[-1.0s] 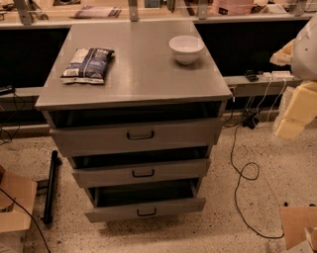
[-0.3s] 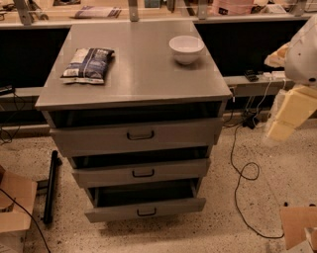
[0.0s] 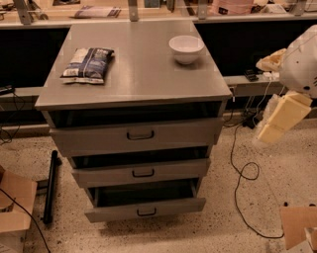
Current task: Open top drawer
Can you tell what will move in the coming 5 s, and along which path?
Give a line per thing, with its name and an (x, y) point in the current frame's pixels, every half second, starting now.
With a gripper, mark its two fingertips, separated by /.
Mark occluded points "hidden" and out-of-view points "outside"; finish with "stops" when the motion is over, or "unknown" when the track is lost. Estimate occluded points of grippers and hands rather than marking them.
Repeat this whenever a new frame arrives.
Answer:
robot gripper with yellow fingers: (258, 66)/(257, 145) (251, 71)/(249, 149) (230, 87)/(222, 159) (211, 106)/(199, 167) (204, 108)/(191, 166) (198, 111)/(185, 165) (192, 113)/(179, 164) (187, 112)/(175, 156) (183, 110)/(172, 148) (179, 119)/(174, 140) (178, 124)/(175, 139)

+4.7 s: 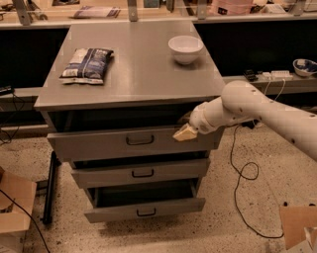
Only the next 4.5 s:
grey drawer with black handle: (137, 132) (137, 134) (137, 134) (137, 134) (137, 136) (137, 139) (138, 143) (138, 146) (138, 147) (138, 150)
robot gripper with yellow fingers: (178, 122)/(175, 137) (177, 124)/(175, 139) (177, 125)/(175, 140) (177, 126)/(175, 141) (179, 127)/(176, 144) (179, 134)/(177, 149) (179, 141)/(179, 157) (181, 142)/(181, 166) (185, 139)/(183, 178) (187, 146)/(186, 187)

